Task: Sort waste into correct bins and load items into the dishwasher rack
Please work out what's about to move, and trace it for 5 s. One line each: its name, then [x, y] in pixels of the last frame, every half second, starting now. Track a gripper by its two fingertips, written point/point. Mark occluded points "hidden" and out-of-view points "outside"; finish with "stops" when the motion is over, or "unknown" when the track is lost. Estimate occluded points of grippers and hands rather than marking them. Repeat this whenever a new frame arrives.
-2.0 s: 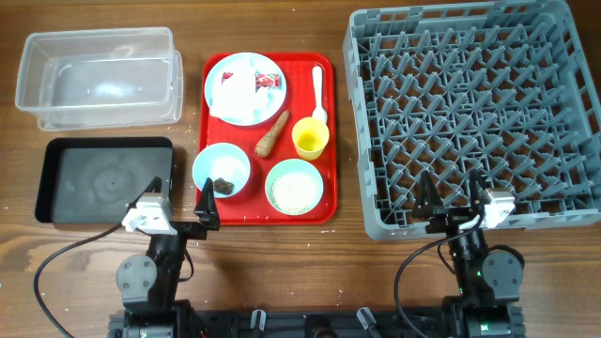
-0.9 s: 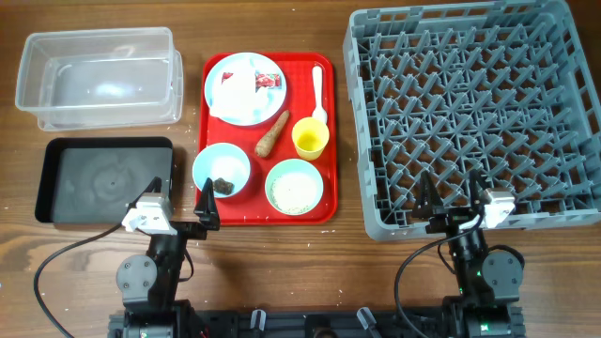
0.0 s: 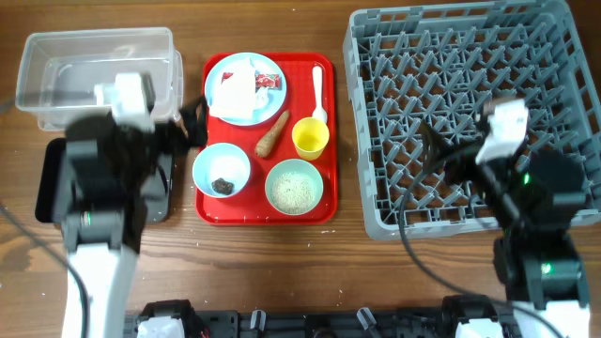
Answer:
red wrapper: [252, 81] [252, 81] [249, 77] [204, 73] [159, 68] [132, 65] stops
white napkin: [237, 92] [237, 92] [234, 88] [200, 82] [167, 75] [146, 74] [144, 80] [142, 86] stops
light blue bowl: [222, 170] [222, 170] [222, 170] [222, 170] [222, 170] [222, 170] [222, 170] [222, 170] [160, 167] [146, 144] [225, 142]
brown food scrap: [223, 186] [223, 186] [223, 186] [223, 186] [223, 186] [223, 186] [223, 186] [223, 186] [157, 179] [115, 168] [100, 154]
robot's left gripper: [153, 102]/[203, 102] [246, 49]/[283, 68] [235, 75]/[268, 91] [250, 79]/[250, 79] [129, 27]/[129, 27] [91, 45]/[134, 34] [139, 98]/[177, 89] [238, 156]/[265, 158] [207, 165]/[207, 165] [107, 129]/[107, 129] [250, 150]/[250, 150]
robot's right gripper: [422, 123]/[478, 109] [411, 105]/[460, 101] [408, 112]/[455, 112] [408, 111]/[455, 111] [408, 111]/[455, 111] [407, 116]/[454, 117] [407, 116]/[454, 117] [407, 116]/[453, 118] [407, 114]/[453, 117] stops

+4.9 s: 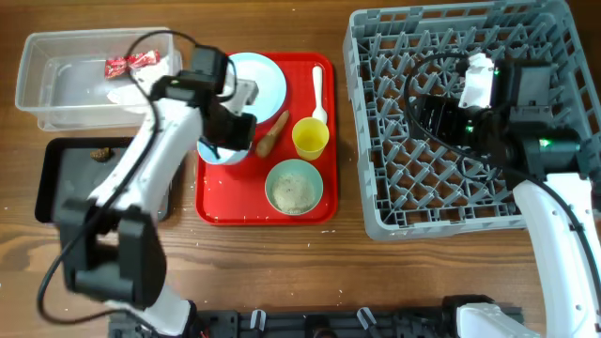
light blue bowl: [224, 140] [226, 152] stops
green bowl: [294, 187] [294, 187] [293, 189] [293, 191] [292, 192] [226, 173] [160, 154] [131, 141] [127, 144] [145, 151] [225, 161]
white rice: [294, 192] [294, 192] [293, 194] [293, 197] [292, 199] [222, 187] [153, 175] [137, 176] stops
robot's left gripper: [245, 135]/[245, 135] [253, 149]/[279, 152] [314, 202]/[333, 208] [321, 201]/[324, 202] [315, 199]/[315, 199] [209, 134]/[209, 134] [144, 136]/[144, 136] [117, 126]/[117, 126] [104, 127]/[104, 127] [115, 134]/[115, 134] [254, 167]/[254, 167]

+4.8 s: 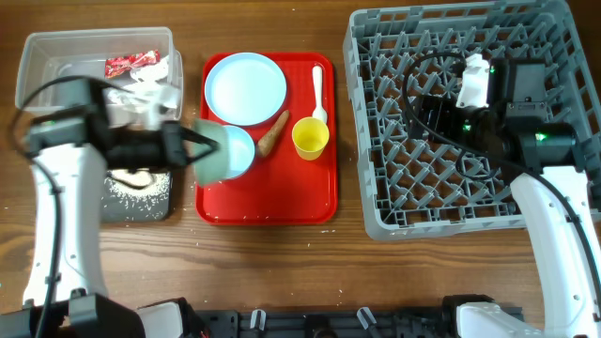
green bowl: [210, 152] [255, 178] [279, 192] stops
yellow cup: [310, 138] [310, 138] [310, 138] [311, 139] [310, 132] [307, 112] [304, 115] [302, 114] [302, 111] [350, 136] [405, 164]
robot's left gripper: [216, 145]/[216, 145] [295, 186]/[296, 186] [289, 190]/[314, 197] [286, 139]/[313, 140] [298, 138]/[298, 138] [293, 114]/[293, 114] [296, 123]/[296, 123] [296, 124]/[295, 123] [296, 123]/[295, 121] [296, 123]/[295, 121] [235, 133]/[243, 129]
robot's right gripper: [404, 112]/[449, 118] [404, 111]/[449, 116] [404, 110]/[449, 116] [404, 110]/[449, 116] [404, 110]/[449, 115] [344, 96]/[371, 86] [345, 125]/[340, 89] [314, 128]/[311, 104] [314, 125]/[311, 104] [357, 102]/[360, 91] [417, 149]/[445, 155]

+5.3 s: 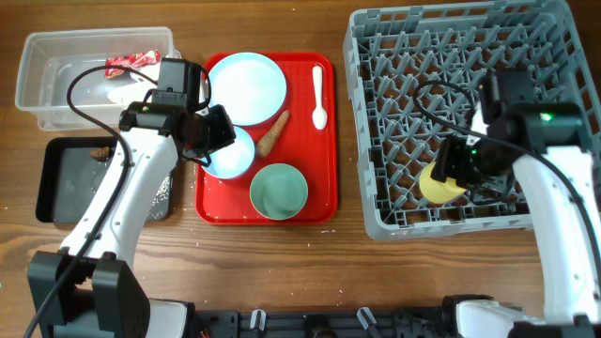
yellow cup: [441, 183] [430, 197] [424, 199] stops
brownish carrot: [271, 135] [271, 135] [271, 135] hidden hidden [273, 141] hidden [132, 183] stops
robot's left gripper: [221, 139]/[232, 134] [219, 141]/[232, 134] [211, 143]/[240, 131] [269, 126]/[300, 145] [269, 131]/[294, 145] [280, 135]/[286, 138] [194, 123]/[201, 119] [135, 182]/[137, 175] [122, 198]/[131, 170] [156, 144]/[186, 128] [151, 151]/[184, 133]
robot's right gripper: [434, 176]/[465, 185] [420, 184]/[456, 195] [359, 100]/[397, 99] [350, 102]/[389, 103] [350, 104]/[390, 103] [349, 104]/[393, 102] [348, 101]/[393, 100] [348, 101]/[393, 100] [347, 97]/[392, 96] [301, 91]/[346, 88] [243, 134]/[270, 129]

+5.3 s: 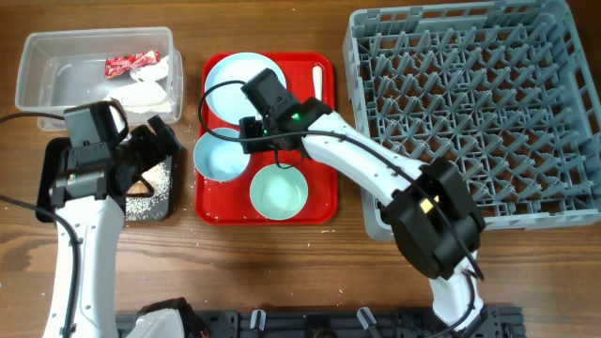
light blue bowl: [222, 154] [223, 153] [224, 151] [345, 22] [424, 16] [409, 34] [393, 53] [377, 71] stops
green bowl: [279, 192] [279, 192] [279, 192] [279, 192] [279, 192] [279, 192] [279, 192] [279, 192] [283, 192] [303, 181] [385, 130]
robot's right gripper: [242, 140]/[261, 138] [243, 148]/[255, 147] [249, 150]/[250, 150] [392, 18]/[393, 18] [438, 8]/[438, 8] [413, 33]/[415, 32] [363, 58]/[396, 36] [294, 99]/[338, 82] [302, 188]/[322, 179] [313, 182]/[313, 182] [380, 117]/[381, 117]

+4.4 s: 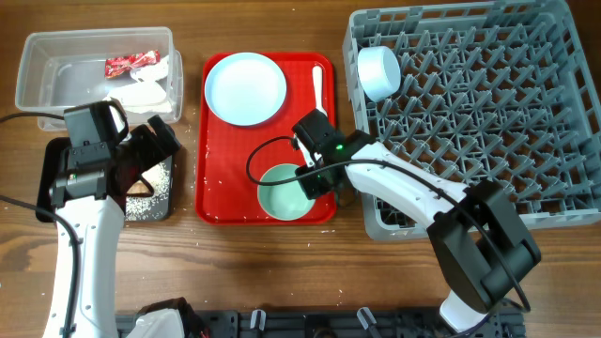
light blue plate: [245, 88] [245, 88] [245, 88] [245, 88] [245, 88] [245, 88] [245, 88] [245, 88] [245, 88] [242, 109] [269, 88]
green bowl: [286, 192] [368, 140] [438, 97] [425, 103] [410, 110] [396, 119] [389, 126] stops
robot's right gripper: [310, 184]/[316, 181] [345, 128]/[345, 128] [446, 100]/[447, 100] [432, 91]/[432, 91] [406, 102]/[413, 92] [382, 119]/[405, 84] [263, 94]/[299, 54] [267, 82]/[300, 83] [277, 97]/[292, 99] [281, 116]/[282, 116] [300, 96]/[300, 96]

